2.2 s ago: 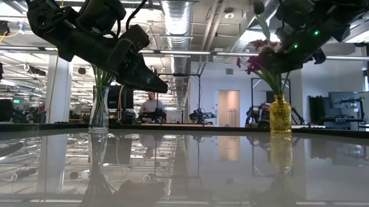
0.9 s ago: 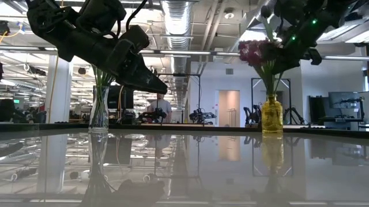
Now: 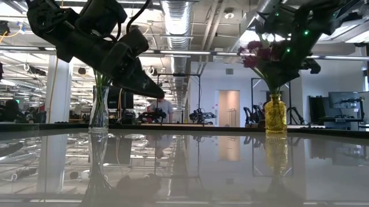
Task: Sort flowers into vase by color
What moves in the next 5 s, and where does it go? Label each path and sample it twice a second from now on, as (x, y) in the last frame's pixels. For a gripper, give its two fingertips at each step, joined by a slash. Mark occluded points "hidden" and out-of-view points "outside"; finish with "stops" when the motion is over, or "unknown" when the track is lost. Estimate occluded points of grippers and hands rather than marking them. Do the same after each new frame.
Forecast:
dark purple tulip: (268, 68) (267, 68) (266, 67) (266, 67) (266, 67) (267, 69) (267, 73) (268, 77) stops
robot's left gripper: (164, 97)/(163, 95) (162, 99)/(161, 97) (161, 101)/(160, 98) (162, 100)/(161, 98) (162, 100)/(161, 98) (162, 100)/(161, 98) (160, 103)/(159, 100) (158, 105)/(157, 103) (158, 105)/(156, 103) (158, 105)/(156, 103) (162, 83)/(159, 78)
robot's right gripper: (274, 87)/(274, 87) (274, 93)/(276, 92) (277, 92)/(283, 92) (272, 64)/(275, 68) (258, 2)/(261, 6) (244, 17)/(245, 17) (252, 33)/(252, 33) (252, 26)/(252, 26) (255, 37)/(255, 37) (250, 5)/(250, 5) outside

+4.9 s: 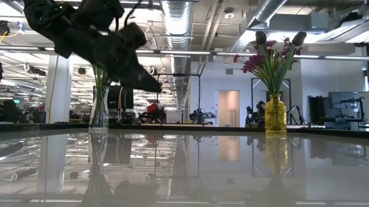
robot's left gripper: (161, 93)/(160, 89) (152, 50)/(146, 41) (130, 39)/(122, 30) (124, 44)/(116, 35) (112, 51)/(105, 42) (103, 56)/(96, 47) (101, 62)/(95, 53) (102, 62)/(96, 52) (102, 70)/(97, 63) (101, 74)/(97, 69) (101, 74)/(97, 69)
robot's right gripper: outside (265, 19)/(265, 20) (249, 47)/(249, 48) (227, 72)/(227, 72) (242, 72)/(242, 72) (260, 69)/(260, 70) (275, 79)/(275, 79) (282, 70)/(282, 71) (282, 75)/(282, 75) stops

